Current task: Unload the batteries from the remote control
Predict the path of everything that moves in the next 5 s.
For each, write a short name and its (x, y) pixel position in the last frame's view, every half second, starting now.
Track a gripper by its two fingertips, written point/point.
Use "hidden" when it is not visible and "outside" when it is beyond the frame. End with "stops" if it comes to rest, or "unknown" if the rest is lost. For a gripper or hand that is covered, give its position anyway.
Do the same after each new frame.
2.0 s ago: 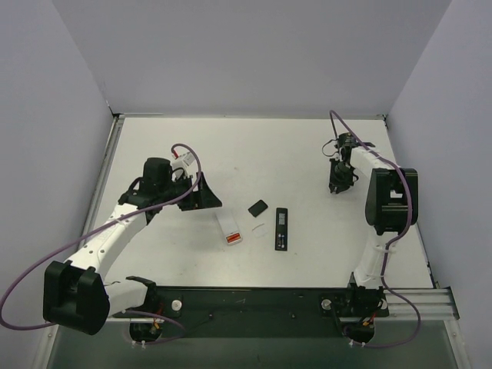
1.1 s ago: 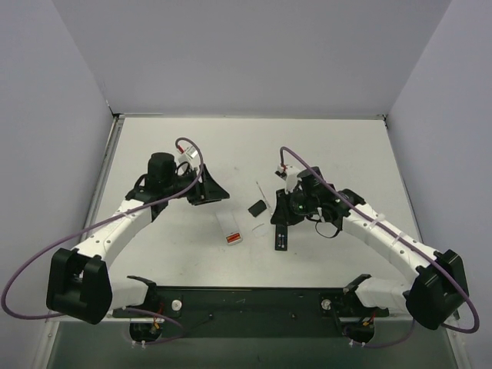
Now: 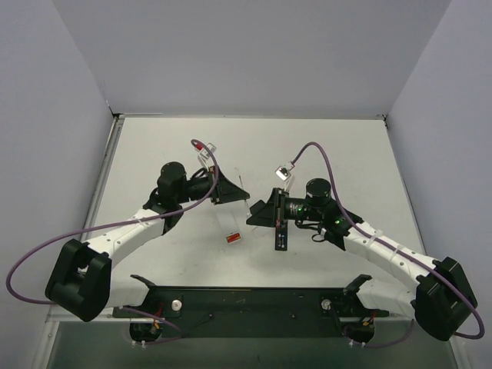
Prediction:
white remote control: (228, 227) (228, 227) (228, 227) (228, 227) (228, 227) (228, 227) (228, 227) (228, 227) (228, 227) (226, 231) (223, 236)
thin clear-handled screwdriver: (244, 196) (242, 197) (238, 197) (237, 198) (242, 197) (251, 197) (254, 215) (258, 221) (250, 211) (244, 211) (243, 214)
robot's left gripper: (249, 194)/(249, 194) (247, 193)/(247, 193) (237, 193)/(237, 193) (235, 196)/(235, 196) (234, 196)/(234, 195) (220, 212)/(220, 199) (196, 198)/(207, 188) (207, 204)/(216, 195) (197, 220)/(206, 213) (195, 226)/(204, 219) (205, 228)/(213, 223)
robot's right gripper: (247, 221)/(248, 221) (249, 224)/(257, 218) (246, 232)/(255, 213) (243, 213)/(250, 200) (239, 204)/(241, 200) (259, 196)/(262, 192) (260, 218)/(263, 216) (256, 221)/(260, 219) (250, 207)/(253, 205) (233, 215)/(236, 213) (244, 205)/(246, 202)

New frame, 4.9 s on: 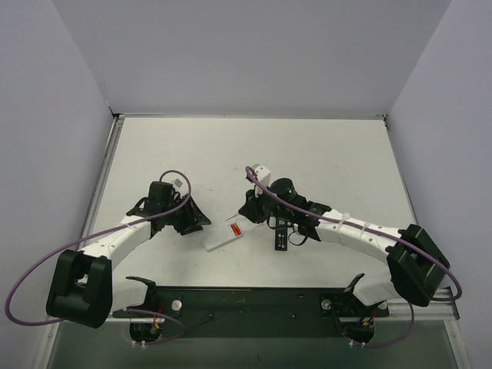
thin clear-handled screwdriver: (241, 213) (249, 217) (252, 218) (253, 220) (252, 222) hidden hidden hidden hidden hidden hidden
robot's left gripper: (202, 227)/(210, 222) (210, 230)/(216, 225) (203, 233)/(211, 228) (197, 236)/(206, 232) (200, 236)/(208, 233) (198, 223)/(206, 219) (203, 219)/(209, 217) (197, 224)/(207, 220) (201, 222)/(208, 218) (204, 233)/(206, 231) (204, 235)/(204, 235)
robot's right gripper: (240, 210)/(243, 207) (246, 216)/(248, 212) (249, 220)/(249, 216) (248, 224)/(248, 219) (245, 230)/(244, 225) (241, 235)/(241, 230) (242, 232)/(241, 227) (240, 236)/(239, 232) (236, 239)/(236, 235) (230, 241)/(231, 237) (231, 240)/(231, 235)

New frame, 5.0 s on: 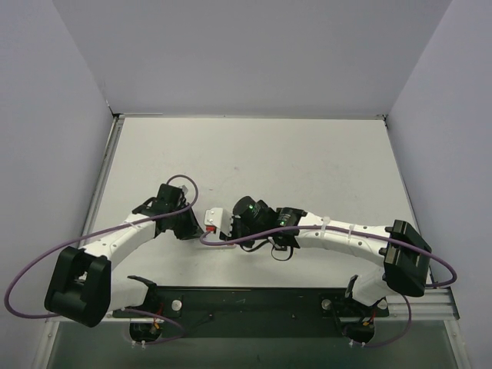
robot's left gripper: (204, 235)/(204, 234) (204, 238)/(204, 238) (207, 234)/(207, 234) (208, 233)/(209, 233) (210, 230)/(210, 230) (211, 229)/(211, 229) (211, 229)/(211, 229) (212, 228)/(212, 228) (214, 227)/(214, 227) (215, 227)/(215, 227) (218, 227)/(218, 227)
robot's right gripper: (231, 240)/(231, 235) (234, 235)/(234, 230) (235, 234)/(235, 230) (234, 235)/(234, 231) (240, 238)/(241, 234) (243, 240)/(245, 237) (250, 243)/(252, 239) (256, 250)/(259, 247) (259, 254)/(262, 251) (253, 252)/(255, 249) (255, 249)/(257, 245)

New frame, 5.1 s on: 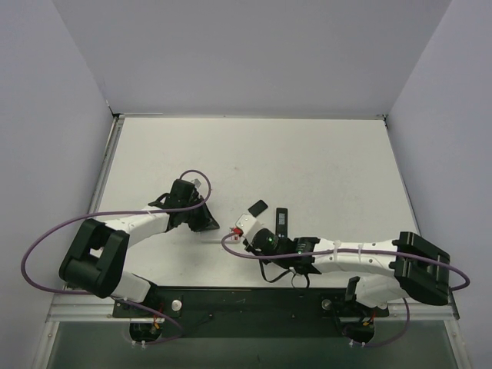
robot's left gripper: (218, 227)/(218, 227) (218, 226)/(218, 226) (215, 228)/(218, 227) (188, 230)/(204, 216) (188, 243)/(196, 221) (195, 245)/(203, 223) (201, 242)/(207, 223) (204, 241)/(210, 225) (201, 244)/(209, 222) (203, 243)/(209, 226) (207, 240)/(213, 225)
robot's right gripper: (255, 247)/(258, 243) (261, 241)/(264, 238) (261, 247)/(263, 243) (264, 250)/(266, 247) (264, 249)/(267, 245) (265, 254)/(267, 250) (264, 253)/(266, 250) (268, 242)/(271, 238) (266, 242)/(269, 239) (266, 242)/(269, 239) (265, 246)/(267, 243)

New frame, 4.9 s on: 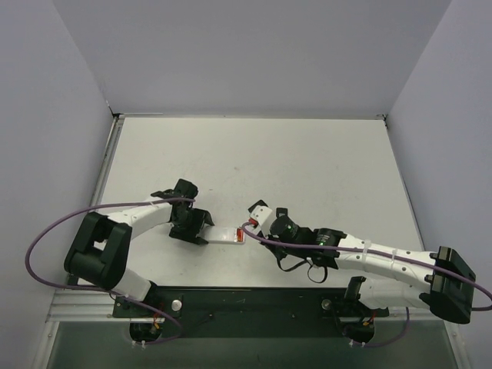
white remote control: (225, 235) (219, 221) (215, 220) (215, 218) (214, 216) (214, 215) (214, 215) (213, 216) (213, 218) (209, 218) (200, 216)
thin clear-handled screwdriver: (256, 234) hidden hidden hidden hidden hidden hidden hidden hidden hidden (238, 235)
red-orange battery: (238, 234) (233, 221) (229, 222) (230, 219) (230, 216) (229, 215) (228, 218) (225, 232) stops
robot's left gripper: (207, 242)/(212, 227) (202, 225)/(207, 211) (198, 221)/(204, 209) (197, 216)/(203, 204) (197, 215)/(205, 204) (195, 215)/(203, 205) (196, 216)/(205, 205) (196, 216)/(205, 206) (194, 218)/(203, 206) (192, 218)/(199, 204) (181, 223)/(186, 208)
robot's right gripper: (266, 245)/(269, 242) (263, 248)/(265, 244) (255, 238)/(258, 234) (252, 230)/(255, 227) (251, 234)/(254, 231) (252, 234)/(255, 231) (252, 234)/(255, 231) (248, 235)/(251, 232) (253, 234)/(256, 231) (256, 234)/(259, 231) (247, 246)/(249, 243)

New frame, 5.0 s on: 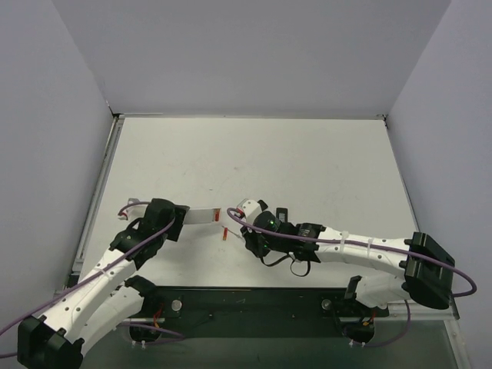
white remote control: (200, 216) (196, 230) (196, 227) (202, 211) (209, 221) (218, 227) (218, 231) (218, 239) stops
thin clear-handled screwdriver: (238, 235) (230, 232) (231, 231) hidden (250, 223) (253, 229) (256, 233) (250, 243) (248, 242) stops
robot's left gripper: (181, 223)/(186, 208) (178, 238)/(182, 223) (178, 235)/(184, 220) (183, 211)/(193, 197) (189, 220)/(200, 208) (199, 227)/(209, 214) (197, 232)/(207, 218) (197, 242)/(206, 228) stops
robot's right gripper: (247, 246)/(250, 243) (235, 241)/(238, 239) (243, 240)/(246, 237) (263, 233)/(265, 229) (261, 230)/(264, 227) (265, 233)/(267, 229) (266, 241)/(269, 237) (255, 250)/(257, 246) (253, 248)/(255, 245) (257, 251)/(259, 247) (254, 248)/(256, 244)

